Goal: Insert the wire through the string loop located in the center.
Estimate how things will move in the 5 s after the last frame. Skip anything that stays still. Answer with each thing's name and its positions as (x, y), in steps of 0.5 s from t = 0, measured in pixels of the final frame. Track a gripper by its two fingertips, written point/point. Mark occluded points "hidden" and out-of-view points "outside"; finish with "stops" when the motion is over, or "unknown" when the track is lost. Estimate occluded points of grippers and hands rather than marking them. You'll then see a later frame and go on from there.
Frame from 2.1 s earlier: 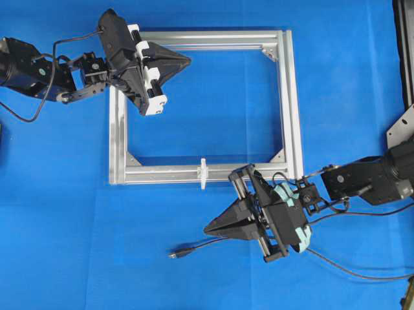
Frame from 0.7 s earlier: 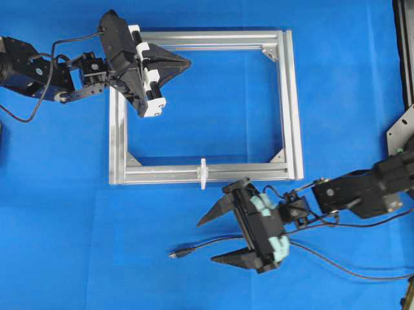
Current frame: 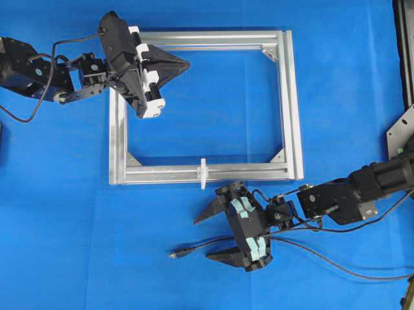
black wire with USB plug: (293, 255) (294, 252) (294, 252) (294, 251) (294, 250) (295, 249) (295, 249) (295, 249) (297, 248) (303, 245) (316, 236)
robot's right gripper: (205, 260)/(195, 224) (202, 246)/(202, 244) (203, 244)/(203, 243) (205, 244)/(205, 243) (210, 243)/(209, 241) (209, 242)/(209, 241) (209, 242)/(209, 241) (210, 242)/(209, 241) (210, 242)/(209, 241) (218, 239)/(217, 238) (252, 226)/(251, 225)

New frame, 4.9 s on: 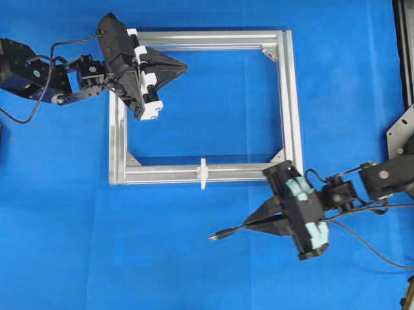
black wire with USB plug: (315, 237) (321, 225) (319, 199) (318, 194) (318, 193) (318, 193) (318, 193) (318, 193) (309, 195) (300, 197) (299, 198)
robot's left gripper: (183, 70)/(184, 73) (183, 71)/(184, 74) (184, 73)/(185, 76) (184, 73)/(185, 76) (184, 73)/(185, 76) (184, 73)/(185, 76) (184, 73)/(185, 76) (184, 73)/(185, 75) (184, 73)/(185, 75) (184, 73)/(185, 75) (186, 82)/(187, 85)
robot's right gripper: (246, 228)/(246, 227) (257, 219)/(257, 218) (248, 175)/(248, 174) (248, 170)/(248, 168) (247, 169)/(247, 168) (248, 169)/(248, 168) (248, 169)/(248, 168) (248, 169)/(248, 168) (230, 172)/(230, 170) (209, 173)/(209, 172) (209, 173)/(209, 172)

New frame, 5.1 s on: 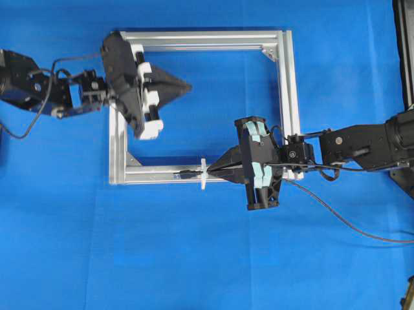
robot's left gripper: (187, 91)/(188, 94) (185, 154)/(185, 157) (183, 162)/(183, 166) (184, 142)/(182, 186) (183, 143)/(182, 186) (184, 147)/(183, 189) (185, 147)/(185, 189) (185, 147)/(185, 188) (185, 147)/(185, 189) (185, 148)/(185, 189) (184, 169)/(184, 175)

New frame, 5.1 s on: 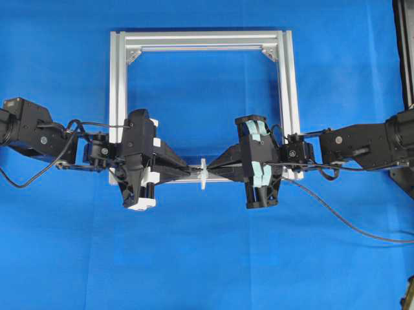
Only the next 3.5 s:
black wire with USB plug: (299, 196) (298, 196) (297, 196) (287, 198) (262, 201) (249, 200) (247, 201) (251, 203)
robot's left gripper: (184, 169)/(184, 175) (185, 169)/(184, 175) (185, 168)/(185, 174) (167, 168)/(167, 175) (117, 164)/(117, 170) (86, 161)/(85, 167) (83, 161)/(83, 167) (83, 147)/(81, 183)
robot's right gripper: (209, 173)/(209, 172) (210, 175)/(209, 170) (211, 195)/(208, 152) (212, 196)/(209, 152) (214, 199)/(210, 155) stops

